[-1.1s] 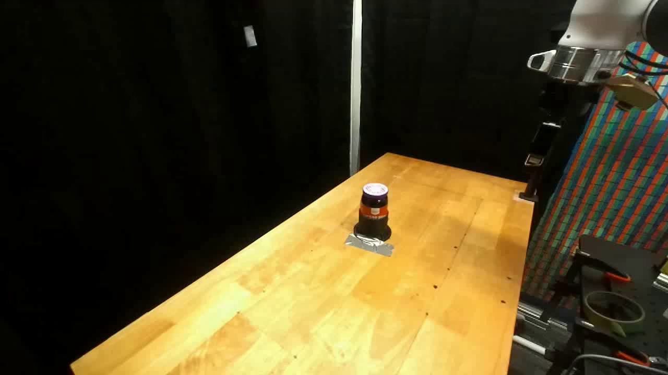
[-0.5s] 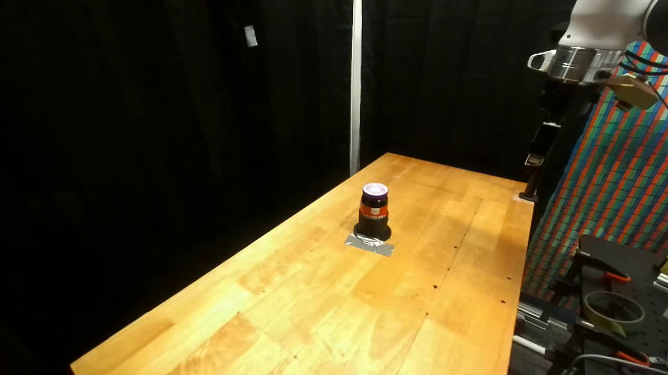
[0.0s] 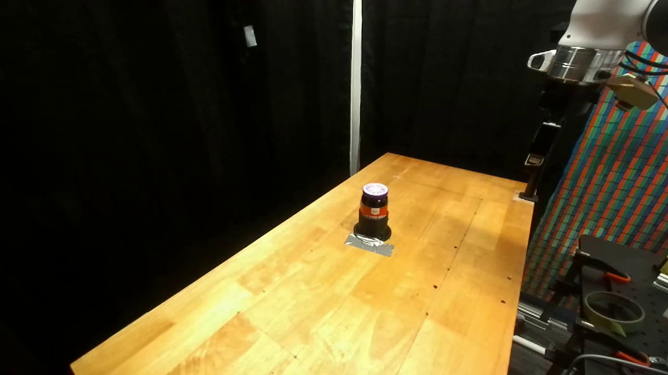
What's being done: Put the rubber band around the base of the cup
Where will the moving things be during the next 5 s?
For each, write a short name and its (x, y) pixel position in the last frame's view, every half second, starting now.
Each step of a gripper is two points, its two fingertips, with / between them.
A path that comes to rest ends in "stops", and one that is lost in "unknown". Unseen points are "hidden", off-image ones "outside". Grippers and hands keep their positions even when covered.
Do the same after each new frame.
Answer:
rubber band: (534, 160) (506, 152) (446, 161) (405, 168) (379, 174) (370, 178) (369, 182) (370, 185) (370, 189) (372, 190) (379, 195)
gripper: (535, 156)/(528, 171) (512, 150)/(503, 164) (448, 155)/(435, 168) (401, 170)/(388, 182) (380, 178)/(366, 190) (376, 178)/(362, 190) (374, 184)/(360, 197) (376, 188)/(362, 201) (375, 192)/(362, 205) (381, 192)/(367, 205) (398, 195)/(384, 207)

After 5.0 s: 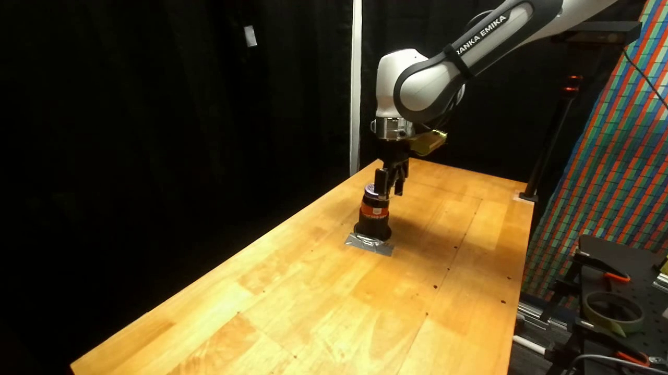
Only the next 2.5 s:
gripper: (398, 195)/(384, 207) (405, 203)/(395, 213) (396, 207)/(394, 210) (396, 200)/(394, 202) (399, 193)/(398, 194) (405, 197)/(403, 198)

